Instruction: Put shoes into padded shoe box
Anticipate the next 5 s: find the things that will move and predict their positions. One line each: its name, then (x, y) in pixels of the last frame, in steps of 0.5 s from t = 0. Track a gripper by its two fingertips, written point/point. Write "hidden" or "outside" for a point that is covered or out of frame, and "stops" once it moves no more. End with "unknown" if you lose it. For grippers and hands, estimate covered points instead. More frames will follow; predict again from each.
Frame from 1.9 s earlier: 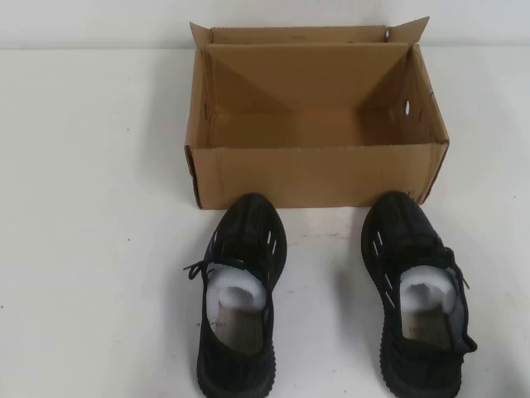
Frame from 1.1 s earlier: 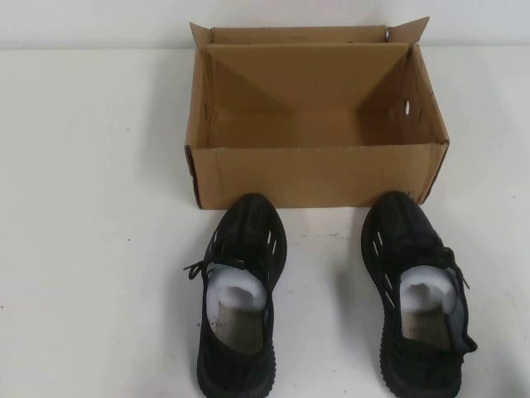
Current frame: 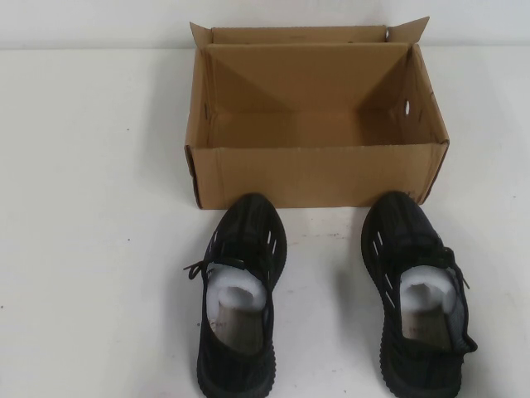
black knit shoe: (417, 295) (417, 295) (417, 295) (417, 295) (417, 295) (417, 295) (417, 295) (415, 295) (405, 257) (396, 219) (357, 147)
robot's right gripper: outside outside outside (438, 246)/(438, 245) (429, 278)/(427, 251) (427, 278)/(424, 252) (425, 274)/(423, 256) (422, 268)/(422, 265) (430, 235)/(433, 234) (424, 204)/(428, 204) (392, 48)/(395, 49)

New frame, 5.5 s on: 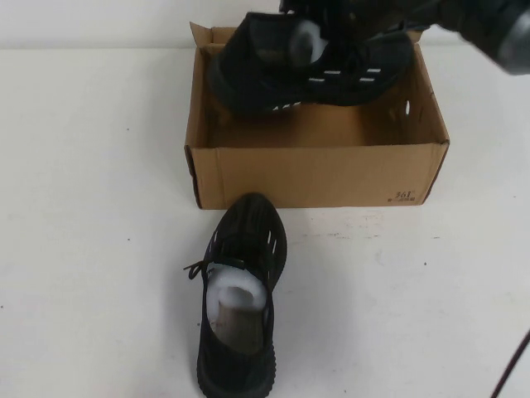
black knit shoe: (311, 67) (320, 82) (323, 90) (314, 99) (306, 106) (306, 103) (310, 111) stops
robot's right gripper: (328, 31)/(331, 32) (331, 54)/(334, 55) (328, 67)/(330, 68) (322, 80)/(324, 80) (314, 82)/(317, 83) (316, 78)/(318, 79) (314, 89)/(316, 89) (311, 87)/(320, 87) (314, 30)/(350, 30) (443, 25)/(444, 25) outside

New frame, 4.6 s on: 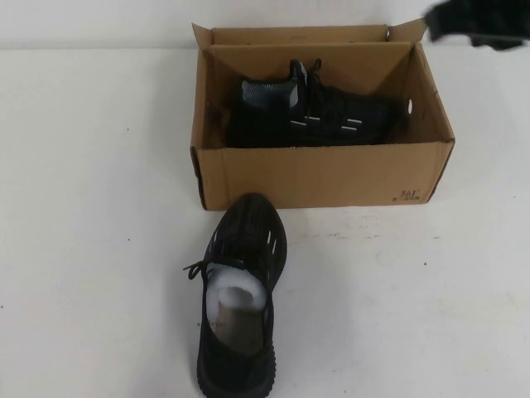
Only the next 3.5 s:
robot's right gripper: (476, 32)/(476, 32) outside outside outside outside outside stops

